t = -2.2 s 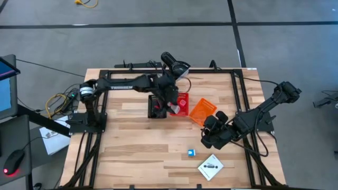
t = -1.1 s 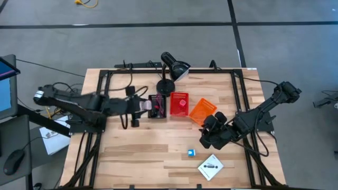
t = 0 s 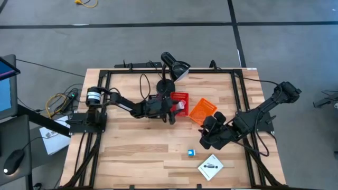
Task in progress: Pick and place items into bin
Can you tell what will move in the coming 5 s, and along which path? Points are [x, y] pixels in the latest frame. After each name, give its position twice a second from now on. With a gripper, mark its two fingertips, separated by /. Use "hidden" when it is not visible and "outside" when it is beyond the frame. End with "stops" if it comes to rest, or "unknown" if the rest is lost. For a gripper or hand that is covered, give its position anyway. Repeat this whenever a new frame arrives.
robot's left gripper: [181, 103]/[183, 109] [181, 104]/[183, 110] [182, 102]/[185, 109] [183, 99]/[186, 106] [179, 94]/[181, 103] [166, 91]/[170, 99] [165, 92]/[169, 101] [165, 93]/[168, 102] [165, 93]/[168, 102] [165, 93]/[168, 102] [161, 88]/[166, 95]
robot's right gripper: [199, 130]/[201, 127] [199, 130]/[201, 127] [199, 130]/[201, 127] [199, 130]/[201, 127] [198, 143]/[199, 139] [196, 147]/[196, 141] [192, 160]/[190, 151] [191, 156]/[190, 148] [192, 158]/[191, 150] [190, 153]/[190, 149] [178, 120]/[181, 115]

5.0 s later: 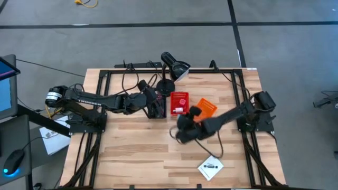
robot's left gripper: [161, 88]/[166, 95] [162, 89]/[165, 95] [162, 90]/[164, 94] [160, 90]/[162, 94] [160, 91]/[162, 94] [160, 91]/[161, 95] [160, 93]/[162, 96] [164, 100]/[165, 103] [172, 136]/[170, 140] [194, 152]/[194, 153] [199, 170]/[199, 170]
robot's right gripper: [178, 120]/[181, 115] [176, 101]/[179, 98] [172, 101]/[176, 98] [174, 101]/[177, 98] [172, 102]/[177, 98] [168, 101]/[172, 96] [193, 108]/[196, 103] [205, 126]/[208, 121] [218, 148]/[221, 145] [223, 171]/[227, 169] [224, 173]/[229, 169]

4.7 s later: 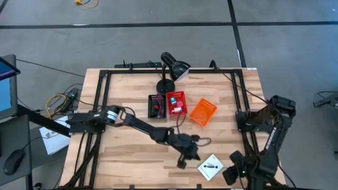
white booklet: [211, 167] [211, 167] [211, 167] [207, 165] [206, 159] [206, 154] stops
robot's left gripper: [200, 160]/[200, 160] [201, 167]/[201, 167] [201, 168]/[201, 168] [199, 167]/[199, 167] [197, 165]/[197, 165] [194, 156]/[194, 156] [195, 152]/[195, 152] [192, 148]/[192, 148] [191, 146]/[191, 146] [193, 155]/[193, 155] [193, 152]/[193, 152]
robot's right gripper: [226, 172]/[231, 169] [222, 175]/[227, 171] [215, 181]/[220, 176] [207, 174]/[211, 169] [203, 161]/[208, 157] [202, 166]/[207, 162] [206, 165]/[209, 162] [215, 163]/[219, 161] [213, 161]/[217, 159] [212, 159]/[216, 157] [211, 159]/[215, 156]

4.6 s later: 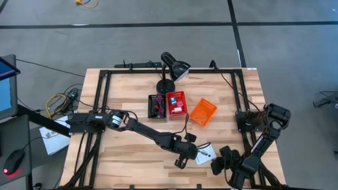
white booklet: [204, 154] [204, 153] [203, 152] [202, 152] [201, 152] [200, 153] [199, 154] [196, 154] [193, 152] [189, 148] [184, 146]
robot's left gripper: [193, 153]/[193, 153] [194, 151]/[194, 151] [194, 147]/[194, 147] [193, 147]/[193, 147] [192, 148]/[192, 148] [192, 150]/[192, 150] [191, 152]/[191, 152] [193, 154]/[193, 154] [195, 152]/[195, 152] [198, 147]/[198, 147] [196, 136]/[196, 136]
robot's right gripper: [212, 159]/[216, 157] [211, 159]/[215, 156] [210, 158]/[214, 156] [207, 155]/[211, 153] [204, 155]/[208, 154] [205, 159]/[209, 157] [204, 160]/[208, 159] [199, 160]/[203, 159] [195, 157]/[198, 156] [195, 153]/[198, 152] [194, 147]/[197, 146]

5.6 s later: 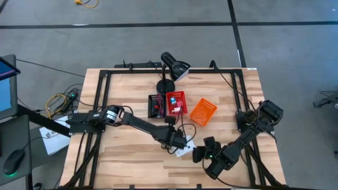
white booklet: [183, 146] [183, 146] [183, 146] [183, 146] [183, 146] [183, 146] [184, 146] [185, 145] [185, 145] [185, 144] [193, 131]
robot's left gripper: [170, 130]/[170, 130] [157, 118]/[157, 118] [148, 125]/[148, 125] [172, 139]/[172, 139] [175, 144]/[175, 144] [173, 141]/[173, 141] [174, 145]/[174, 145] [175, 146]/[175, 146] [174, 146]/[174, 146] [174, 146]/[174, 146] [170, 132]/[170, 132]
robot's right gripper: [193, 148]/[197, 147] [196, 151]/[199, 150] [195, 152]/[197, 151] [194, 153]/[197, 152] [196, 151]/[199, 150] [195, 148]/[198, 148] [194, 147]/[198, 146] [194, 147]/[197, 146] [190, 148]/[192, 147] [183, 144]/[185, 143] [187, 132]/[188, 131]

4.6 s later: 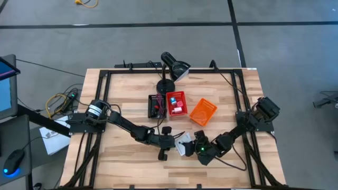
white booklet: [185, 144] [195, 127] [205, 110] hidden hidden hidden hidden hidden [201, 107] [200, 111] [200, 114]
robot's left gripper: [174, 146]/[174, 146] [169, 129]/[169, 129] [169, 127]/[169, 127] [169, 128]/[169, 128] [167, 127]/[167, 127] [167, 127]/[167, 127] [167, 127]/[167, 127] [167, 127]/[167, 127] stops
robot's right gripper: [183, 143]/[185, 143] [192, 127]/[194, 125] [209, 108]/[210, 107] [200, 109]/[202, 108] [196, 113]/[197, 112] [196, 116]/[199, 114] [197, 114]/[201, 111] [204, 107]/[206, 105] [204, 109]/[205, 108] [203, 110]/[203, 109] [202, 110]/[202, 110]

